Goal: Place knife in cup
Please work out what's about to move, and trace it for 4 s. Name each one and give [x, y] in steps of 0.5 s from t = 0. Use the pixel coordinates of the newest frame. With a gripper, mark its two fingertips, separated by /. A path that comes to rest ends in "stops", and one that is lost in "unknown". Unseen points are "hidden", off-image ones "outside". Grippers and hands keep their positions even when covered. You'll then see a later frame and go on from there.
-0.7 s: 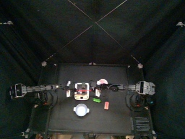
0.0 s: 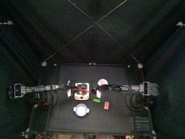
red plastic knife: [84, 91] [88, 89] [91, 88] [98, 87] [106, 85] [108, 84] [107, 84] [105, 84] [105, 86]
robot's left gripper: [76, 88]/[77, 93] [75, 86]/[76, 92] [72, 84]/[73, 90] stops
robot's right gripper: [91, 92]/[91, 91] [94, 95]/[94, 94] [96, 92]/[96, 92] [104, 89]/[104, 88] [111, 85]/[112, 85] [111, 85]/[111, 85] [109, 84]/[110, 84] [108, 85]/[111, 82] [107, 81]/[110, 79]

